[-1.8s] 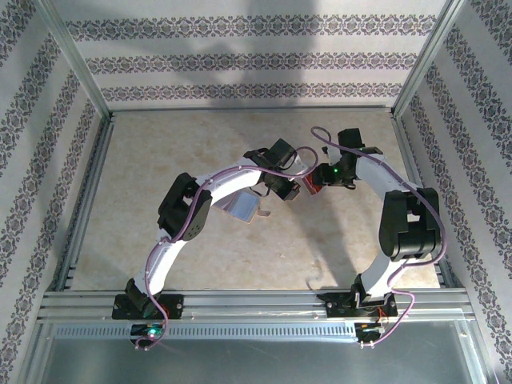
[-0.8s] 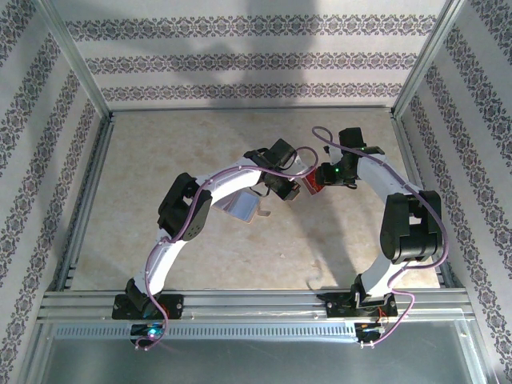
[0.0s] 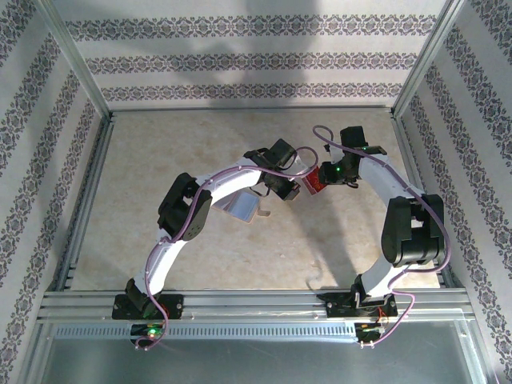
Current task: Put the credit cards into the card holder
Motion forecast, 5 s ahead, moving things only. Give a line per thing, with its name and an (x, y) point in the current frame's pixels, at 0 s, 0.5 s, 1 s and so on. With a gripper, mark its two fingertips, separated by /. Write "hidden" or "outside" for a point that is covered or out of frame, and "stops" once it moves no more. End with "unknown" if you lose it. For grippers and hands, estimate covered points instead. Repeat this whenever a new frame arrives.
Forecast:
red credit card: (317, 178) (317, 176) (318, 174) (318, 171) (303, 167) (290, 164) (284, 165) (280, 165) (281, 167) (283, 172) (277, 181)
robot's left gripper: (295, 196)/(295, 196) (295, 196)/(295, 196) (293, 195)/(294, 196) (282, 173)/(290, 182) (242, 161)/(253, 165) (256, 162)/(260, 162) (273, 174)/(275, 174) (275, 174)/(275, 174) (275, 176)/(275, 176) (269, 178)/(271, 179) (226, 184)/(227, 185)
robot's right gripper: (322, 179)/(329, 179) (322, 179)/(323, 179) (323, 172)/(323, 172) (324, 175)/(325, 175) (314, 178)/(314, 178) (294, 172)/(294, 172) (286, 172)/(286, 172) (285, 173)/(288, 175) (282, 171)/(283, 172) (288, 171)/(288, 171) (275, 191)/(276, 191)

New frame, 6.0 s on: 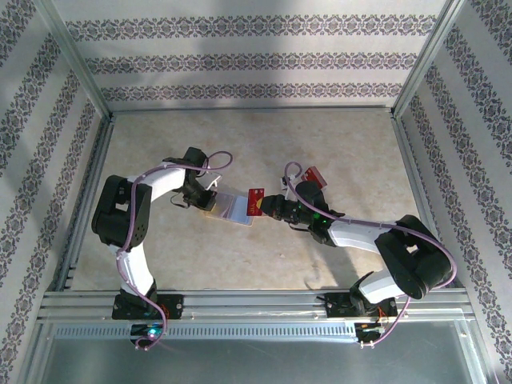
red credit card: (255, 202) (244, 202) (236, 204) (240, 210) (244, 216) (243, 218) (240, 220) (240, 224) (239, 222) (239, 218) (240, 212)
robot's right gripper: (258, 204)/(258, 204) (253, 204)/(253, 204) (237, 205)/(237, 205) (244, 213)/(244, 213) (245, 214)/(245, 214) (245, 218)/(245, 218) (243, 221)/(243, 221) (243, 225)/(243, 225) (243, 224)/(244, 224) (244, 219)/(244, 219) (243, 212)/(243, 212)

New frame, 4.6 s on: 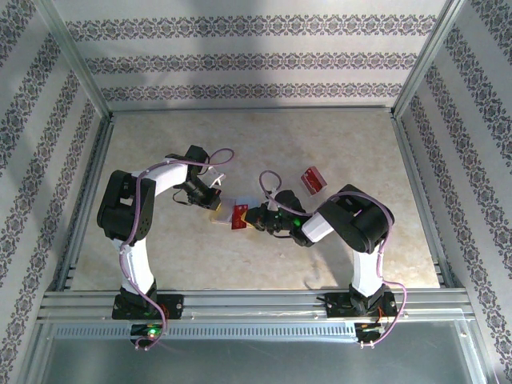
red credit card: (239, 217) (240, 211) (238, 209) (238, 208) (237, 208) (237, 208) (236, 208) (236, 209) (234, 210) (230, 210) (230, 210)
robot's right gripper: (243, 217)/(243, 217) (244, 212)/(244, 212) (242, 209)/(242, 209) (240, 208)/(241, 208) (239, 209)/(239, 209) (238, 209)/(239, 209) (237, 209)/(238, 209) (238, 211)/(240, 213) (238, 211)/(238, 211) stops

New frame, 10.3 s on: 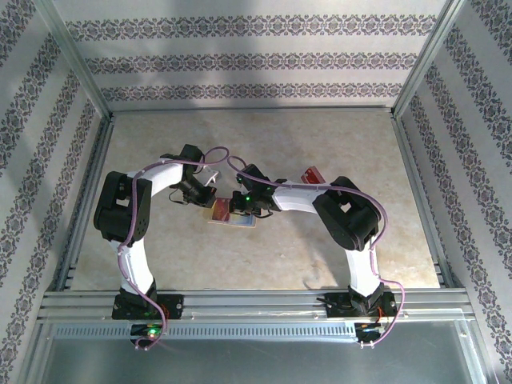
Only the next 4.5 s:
robot's left gripper: (212, 206)/(213, 206) (214, 199)/(222, 203) (235, 213)/(241, 217) (234, 214)/(236, 215) (233, 214)/(235, 214) (233, 214)/(235, 214) (233, 214)/(234, 214) (233, 214)/(234, 214) (228, 208)/(232, 209) (205, 185)/(216, 188)
robot's right gripper: (231, 211)/(232, 211) (245, 206)/(246, 207) (255, 214)/(257, 214) (252, 211)/(255, 212) (247, 211)/(251, 213) (245, 213)/(249, 215) (243, 215)/(246, 217) (241, 216)/(245, 218) (238, 213)/(242, 215) (232, 207)/(236, 209)

